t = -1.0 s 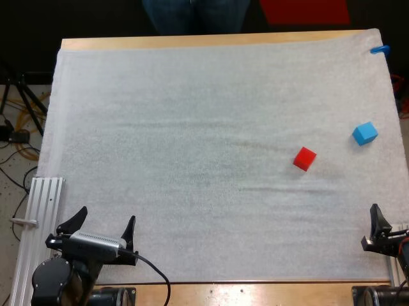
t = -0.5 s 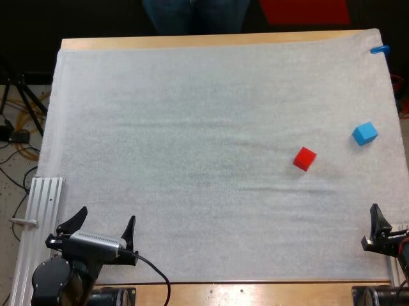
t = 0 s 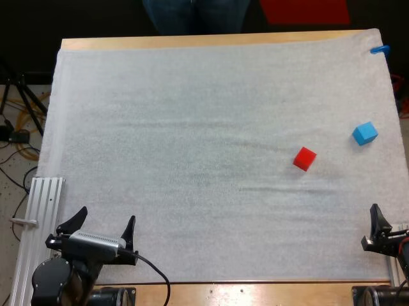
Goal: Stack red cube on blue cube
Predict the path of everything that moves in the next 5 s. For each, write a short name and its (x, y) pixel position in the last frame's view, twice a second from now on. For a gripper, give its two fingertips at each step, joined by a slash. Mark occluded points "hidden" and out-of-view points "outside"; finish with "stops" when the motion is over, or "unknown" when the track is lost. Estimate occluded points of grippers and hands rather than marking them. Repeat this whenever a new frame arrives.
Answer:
red cube: (305, 159) (305, 159) (305, 159) (305, 159) (305, 159) (305, 159) (305, 159) (305, 158) (316, 144) (341, 132) (372, 125)
robot's left gripper: (87, 211)/(130, 217) (89, 208)/(133, 221) (132, 192)/(166, 222) (145, 192)/(176, 224) stops
robot's right gripper: (375, 210)/outside (377, 201)/outside (366, 187)/(406, 172) (358, 169)/(395, 154) (328, 149)/(359, 131) (305, 148)/(330, 130) (299, 162)/(321, 146) (301, 161)/(317, 149) (310, 142)/(328, 129) (331, 131)/(353, 119) (368, 124)/(393, 116)

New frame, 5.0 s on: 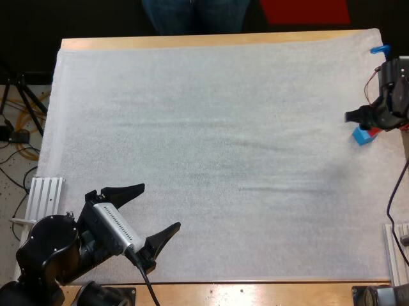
robot's left gripper: (145, 191)/(176, 223) (145, 191)/(176, 223) (145, 191)/(176, 223) (145, 191)/(176, 223) (145, 191)/(176, 223) (134, 182)/(170, 210) (84, 154)/(130, 164) (74, 167)/(121, 175) (68, 219)/(119, 230) (79, 229)/(126, 241) (87, 216)/(132, 227)
robot's right gripper: (368, 124)/(393, 116) (362, 124)/(385, 117) (362, 125)/(385, 118) (357, 126)/(390, 117) (363, 110)/(398, 100) (334, 91)/(372, 76) (365, 108)/(407, 96) (389, 152)/outside (396, 198)/outside (393, 216)/outside (383, 207)/outside

